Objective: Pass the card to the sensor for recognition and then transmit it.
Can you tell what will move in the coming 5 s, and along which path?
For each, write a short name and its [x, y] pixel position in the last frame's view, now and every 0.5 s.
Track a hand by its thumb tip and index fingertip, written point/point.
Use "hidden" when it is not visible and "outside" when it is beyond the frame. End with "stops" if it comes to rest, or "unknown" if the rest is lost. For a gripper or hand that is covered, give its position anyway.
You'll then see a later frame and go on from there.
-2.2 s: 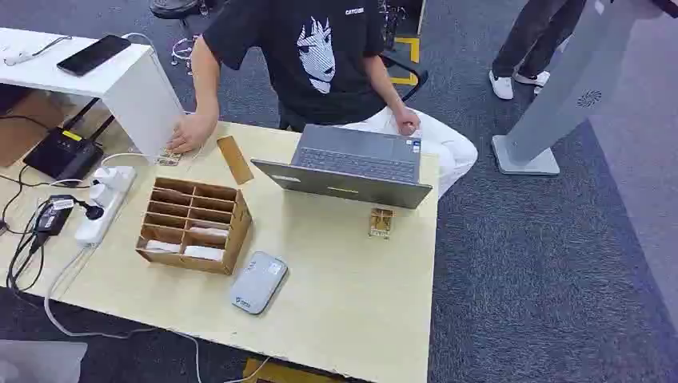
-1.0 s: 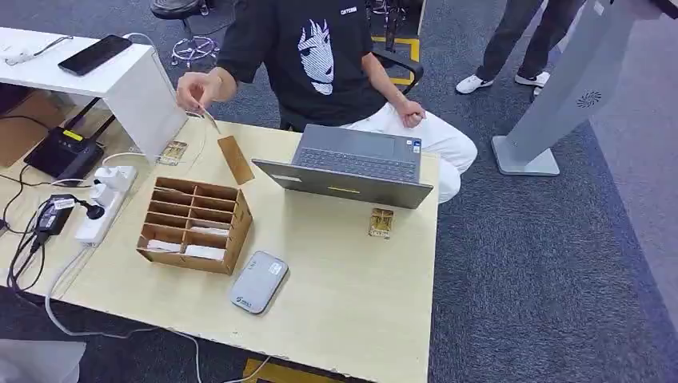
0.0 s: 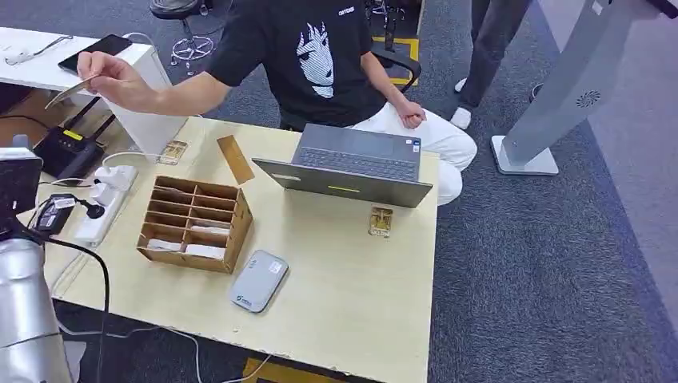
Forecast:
gold printed card: [70, 92] [109, 119] [130, 119] [134, 120] [134, 120] [133, 122] [136, 126] [163, 130] [219, 156] [245, 192] [253, 224]
wooden slotted organizer: [195, 224] [195, 224] [195, 224] [195, 224] [195, 224] [195, 224] [195, 224] [194, 221] [191, 212] stops
gray five-fingered robot hand: outside [108, 127]/[13, 65] [130, 128]/[43, 67] [135, 129]/[52, 67] [135, 128]/[66, 70] [136, 127]/[100, 89] [138, 126]/[140, 116] [163, 130]/[168, 121] [226, 160]/[231, 150] [255, 196]/[260, 187] [260, 226]/[266, 219]
seated person's left hand (as seen in image): [91, 84]/[84, 78] [119, 112]/[112, 109] [140, 109]/[133, 107] [145, 110]/[139, 109] [144, 109]/[137, 108] [151, 115]/[144, 112] [186, 147]/[175, 148] [221, 176]/[202, 189] [223, 169]/[203, 181] stops
standing person's right hand (as seen in image): outside [467, 3]/[471, 14] [455, 4]/[456, 30] [447, 19]/[454, 42] [447, 38]/[452, 55] [451, 51]/[453, 63] [457, 53]/[458, 63] stops

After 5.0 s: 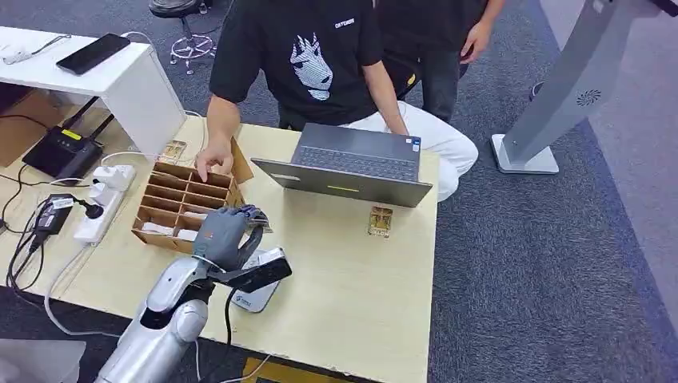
gold printed card: [253, 224] [260, 243] [270, 258] [268, 265] [257, 267] [239, 212] [220, 157] [237, 157] [253, 157] [263, 158] [264, 160]
gray card reader: [260, 281] [263, 283] [265, 283] [255, 277] [239, 268] stops
gray five-fingered robot hand: [260, 226]/[266, 219] [267, 246]/[271, 237] [276, 260]/[281, 251] [274, 266]/[279, 257] [263, 268]/[268, 258] [243, 214]/[249, 205] [224, 161]/[231, 152] [197, 148]/[183, 112] [171, 135]/[136, 71] [165, 144]/[125, 66] [184, 205]/[167, 133]
seated person's left hand (as seen in image): [226, 170]/[203, 181] [226, 171]/[204, 181] [225, 171]/[204, 181] [226, 172]/[204, 181] [228, 172]/[203, 181] [230, 163]/[209, 170] [232, 153]/[215, 160] [240, 153]/[228, 160] [248, 152]/[240, 161] [257, 154]/[250, 173] [267, 159]/[265, 188]
standing person's right hand (as seen in image): [462, 54]/[462, 62] [462, 58]/[462, 67] [457, 65]/[464, 72] [443, 76]/[453, 86] [426, 90]/[432, 106] [443, 81]/[448, 94] [461, 72]/[463, 81] outside outside outside outside
standing person's left hand (as seen in image): [375, 2]/[372, 10] [377, 8]/[374, 18] [394, 24]/[385, 33] [402, 46]/[390, 54] [397, 66]/[388, 74] [390, 51]/[382, 60] [382, 37]/[377, 46] [395, 24]/[389, 31] [408, 12]/[402, 17] [415, 4]/[409, 8] outside

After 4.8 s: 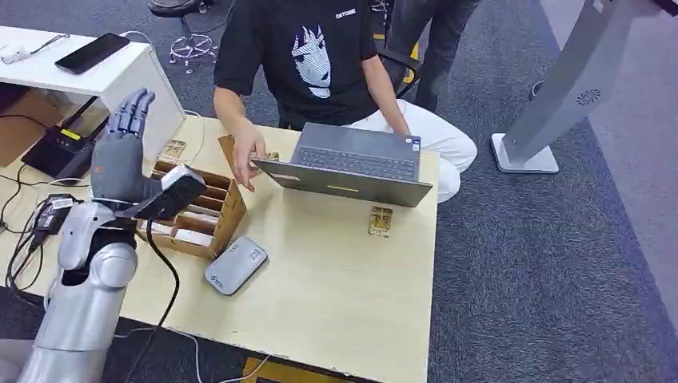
gold printed card: hidden hidden hidden hidden hidden hidden hidden hidden [173, 249] [172, 231] [169, 188]
wooden slotted organizer: [190, 210] [190, 210] [189, 211] [192, 215] [196, 220] stops
gray card reader: [237, 266] [237, 266] [237, 266] [241, 269] [246, 274] stops
gray five-fingered robot hand: [180, 169]/[153, 94] [190, 258]/[189, 191] [186, 269]/[191, 203] [178, 271]/[185, 206] [169, 272]/[176, 207] [167, 273]/[173, 208] [186, 271]/[186, 211] [195, 272]/[199, 213] [186, 257]/[193, 244] [178, 236]/[186, 228] [169, 193]/[176, 183]
seated person's left hand (as seen in image): [262, 159]/[253, 190] [274, 160]/[284, 185] [236, 177]/[216, 189] [231, 182]/[207, 190] [234, 184]/[213, 192] [234, 185]/[217, 193] [234, 185]/[217, 193] [234, 185]/[217, 193] [234, 186]/[217, 193] [227, 178]/[212, 184] [210, 157]/[200, 163]

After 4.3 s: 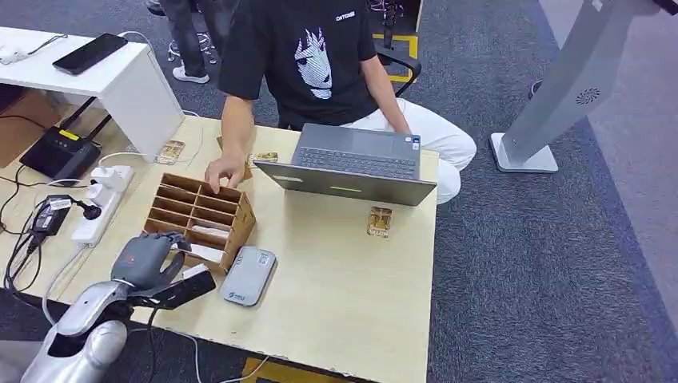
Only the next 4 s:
gold printed card: [173, 249] [170, 205] [168, 162] [165, 119] [203, 128] [240, 138] [263, 150] [271, 155] [271, 156]
gold printed card: [173, 152] hidden hidden hidden hidden hidden [173, 152] [183, 206] hidden
gray five-fingered robot hand: [181, 254]/[190, 246] [173, 210]/[180, 201] [164, 166]/[170, 156] [156, 123]/[160, 111] [164, 134]/[158, 97] [173, 145]/[156, 84] [181, 180]/[150, 107] [143, 254]/[81, 188] [74, 300]/[13, 274]
seated person's left hand (as seen in image): [233, 186]/[216, 193] [217, 165]/[205, 172] [201, 145]/[193, 151] [184, 124]/[182, 130] [210, 129]/[207, 135] [235, 134]/[231, 141] [257, 145]/[251, 156] [195, 191]/[191, 204] [191, 242]/[188, 254]

